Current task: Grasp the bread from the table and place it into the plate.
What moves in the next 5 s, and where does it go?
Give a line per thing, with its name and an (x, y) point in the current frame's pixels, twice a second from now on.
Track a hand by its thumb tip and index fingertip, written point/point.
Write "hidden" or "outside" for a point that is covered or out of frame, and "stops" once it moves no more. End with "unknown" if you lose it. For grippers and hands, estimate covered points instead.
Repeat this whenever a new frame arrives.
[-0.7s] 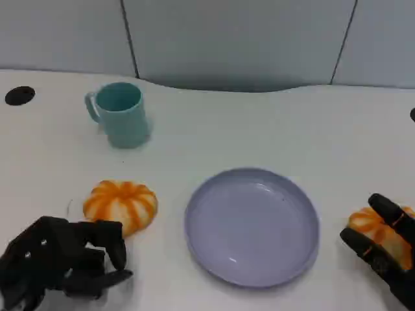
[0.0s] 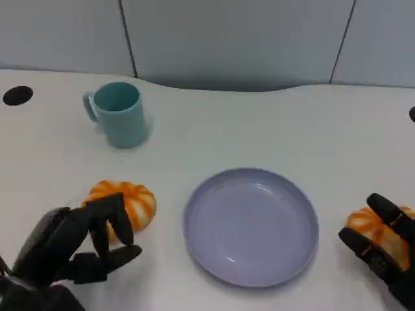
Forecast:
orange striped round bread: (120, 208) (120, 208) (120, 208) (120, 207) (120, 199) (120, 193) (124, 196) (128, 192) (142, 172) (186, 163) (227, 185)
left robot hand: (140, 249)/(129, 244) (129, 240)/(136, 218) (118, 231)/(144, 192) (113, 223)/(149, 178) (116, 217)/(146, 178) (115, 213)/(137, 175) (117, 214)/(137, 177) (120, 212)/(139, 174) (134, 198)/(147, 157) (172, 193)/(190, 152) (202, 210)/(234, 178)
right robot hand: (341, 233)/(370, 198) (338, 233)/(366, 197) (335, 232)/(363, 196) (332, 231)/(360, 196) (334, 231)/(362, 195) (337, 230)/(365, 194) (338, 229)/(367, 193) (340, 229)/(369, 193) (339, 228)/(368, 192) (337, 227)/(366, 190) (336, 227)/(365, 190)

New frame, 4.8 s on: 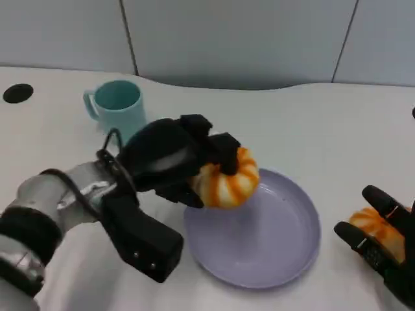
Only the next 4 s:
orange striped round bread: (224, 178) (231, 195) (238, 211) (242, 231) (236, 255) stops
left robot hand: (201, 205)/(230, 172) (204, 216)/(240, 187) (207, 227)/(251, 202) (209, 233)/(265, 209) (207, 215)/(285, 173) (184, 202)/(257, 136) (147, 219)/(190, 152) (133, 248)/(149, 210) (120, 277)/(109, 269)

